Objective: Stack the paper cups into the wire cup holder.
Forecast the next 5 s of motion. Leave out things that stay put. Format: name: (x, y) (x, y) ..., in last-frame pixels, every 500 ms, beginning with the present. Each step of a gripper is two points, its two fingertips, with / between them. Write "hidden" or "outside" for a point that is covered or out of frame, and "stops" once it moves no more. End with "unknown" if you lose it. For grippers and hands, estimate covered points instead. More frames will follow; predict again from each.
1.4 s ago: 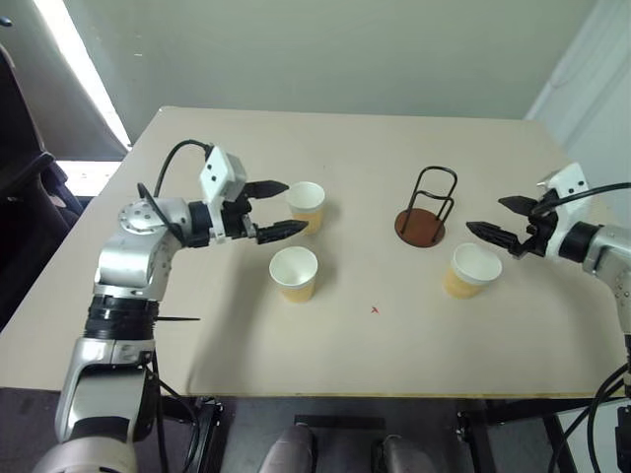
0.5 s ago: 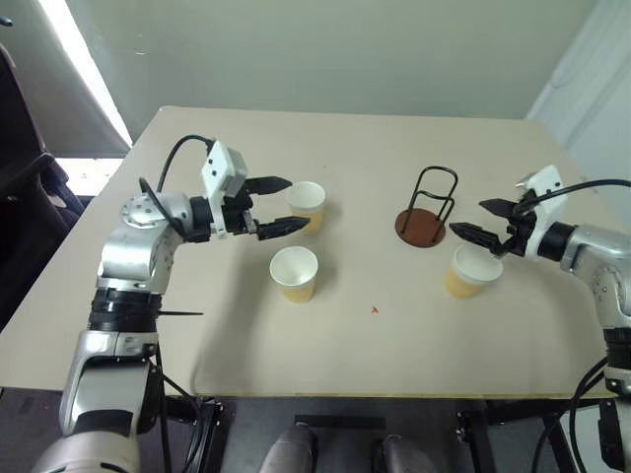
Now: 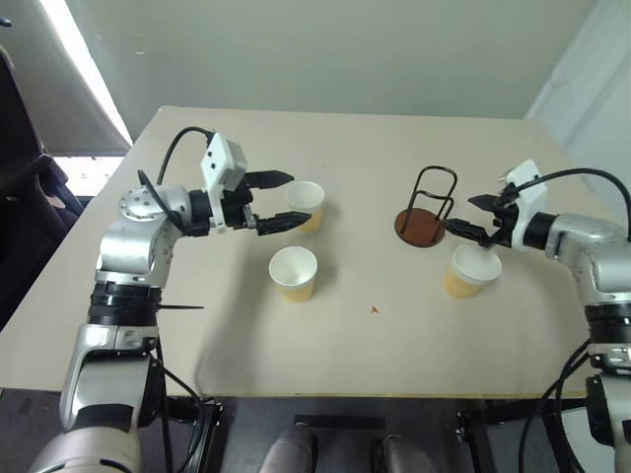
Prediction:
wire cup holder with wooden base: (425, 211) (426, 210) (427, 209) (404, 222) (382, 269) (375, 288) (374, 292) stops
yellow and white paper cup: (472, 271) (473, 271) (474, 271) (474, 271) (471, 271) hidden hidden (471, 271) (470, 271) (475, 271) (453, 219)
left gripper: (295, 177)/(313, 215) (296, 181)/(313, 219) (297, 186)/(314, 223) (303, 207)/(311, 249) (311, 238)/(308, 287) (310, 239)/(306, 289) (310, 240)/(307, 290) (312, 241)/(309, 291) (316, 240)/(313, 290) (317, 239)/(314, 289) (312, 237)/(310, 286)
right gripper: (467, 199)/(441, 223) (458, 199)/(440, 216) (449, 200)/(440, 209) (424, 213)/(421, 220) (400, 261)/(397, 266) (396, 275)/(392, 286) (422, 263)/(414, 295) (458, 250)/(448, 294) (473, 258)/(468, 301) (481, 275)/(473, 291) (465, 230)/(447, 247)

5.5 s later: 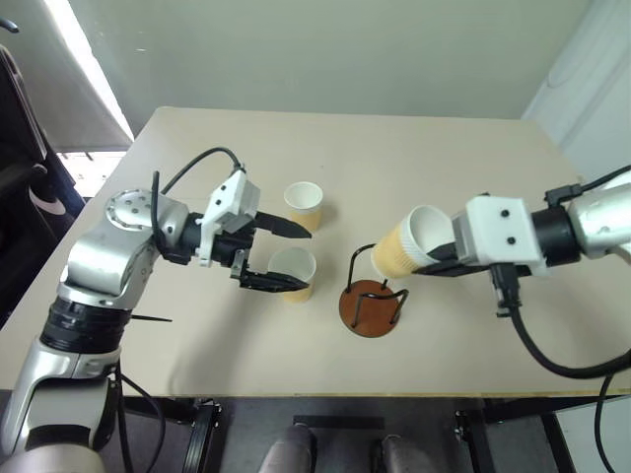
yellow and white paper cup: (412, 242) (387, 269) (376, 292) stops
yellow and white paper cup: (294, 274) (294, 274) (291, 275) (290, 275) (288, 275) (285, 272) (287, 263) (311, 241) (341, 239) (370, 236) (376, 253)
left gripper: (313, 236)/(310, 285) (313, 236)/(310, 285) (298, 236)/(295, 286) (276, 259)/(266, 309) (286, 259)/(277, 306) (287, 267)/(280, 305) (283, 273)/(294, 285) (300, 246)/(315, 268) (330, 244)/(341, 268) (361, 242)/(367, 267) (370, 256)/(369, 280)
right gripper: (427, 253)/(411, 272) (395, 271)/(403, 293) (373, 218)/(370, 273) (368, 202)/(359, 257) (367, 201)/(358, 255) (377, 207)/(369, 260) (409, 240)/(405, 289) (426, 257)/(425, 306) (429, 259)/(428, 306) stops

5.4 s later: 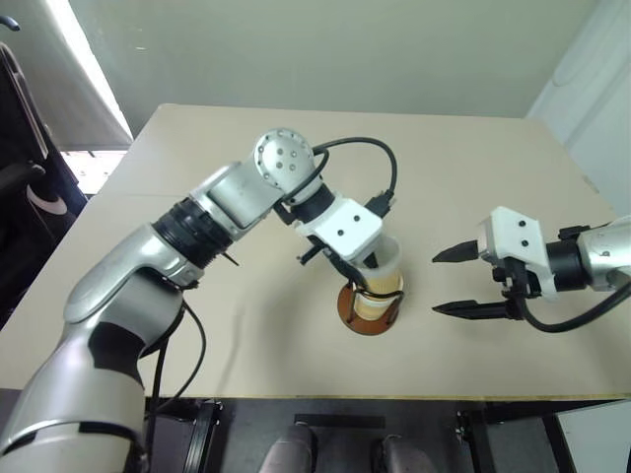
yellow and white paper cup: (378, 268) (379, 281) stops
yellow and white paper cup: hidden hidden (309, 207) (309, 207) (309, 207) (308, 207) (308, 205) (314, 201) (335, 196) (360, 192) (378, 225)
left gripper: (377, 267)/(369, 292) (363, 238)/(346, 268) (336, 196)/(324, 236) (320, 187)/(312, 229) (319, 191)/(311, 228) (315, 195)/(305, 228) (310, 201)/(306, 222) (313, 204)/(315, 218) (328, 199)/(333, 216) (345, 193)/(353, 215) (362, 225)/(368, 248)
right gripper: (432, 260)/(431, 308) (430, 254)/(428, 302) (429, 246)/(425, 294) (423, 246)/(420, 293) (435, 216)/(425, 260) (442, 196)/(428, 239) (446, 191)/(430, 233) (454, 192)/(438, 233) (463, 198)/(451, 244) (471, 205)/(465, 257) (470, 208)/(463, 265)

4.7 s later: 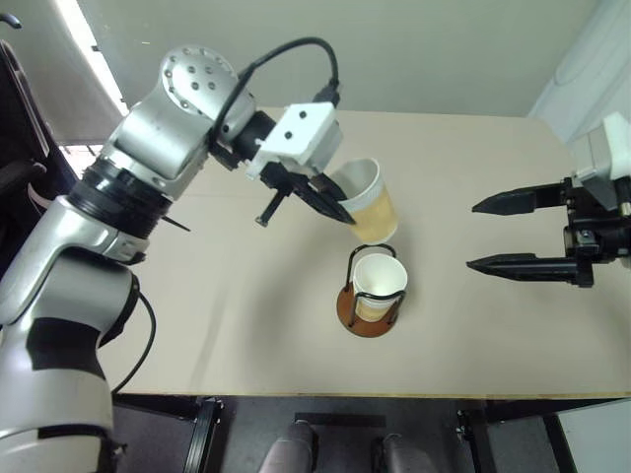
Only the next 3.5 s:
yellow and white paper cup: (366, 201) (386, 241) (379, 242) (377, 265) (375, 274) stops
left gripper: (348, 200)/(357, 224) (371, 241)/(375, 264) (364, 245)/(365, 263) (381, 245)/(348, 279) (369, 206)/(346, 247) (284, 172)/(303, 202) (184, 200)/(221, 210) (173, 227)/(216, 232)
right gripper: (471, 210)/(465, 263) (468, 207)/(461, 267) (471, 204)/(462, 263) (473, 207)/(463, 265) (479, 203)/(463, 247) (487, 199)/(458, 215) (559, 218)/(529, 224) (573, 247)/(542, 253)

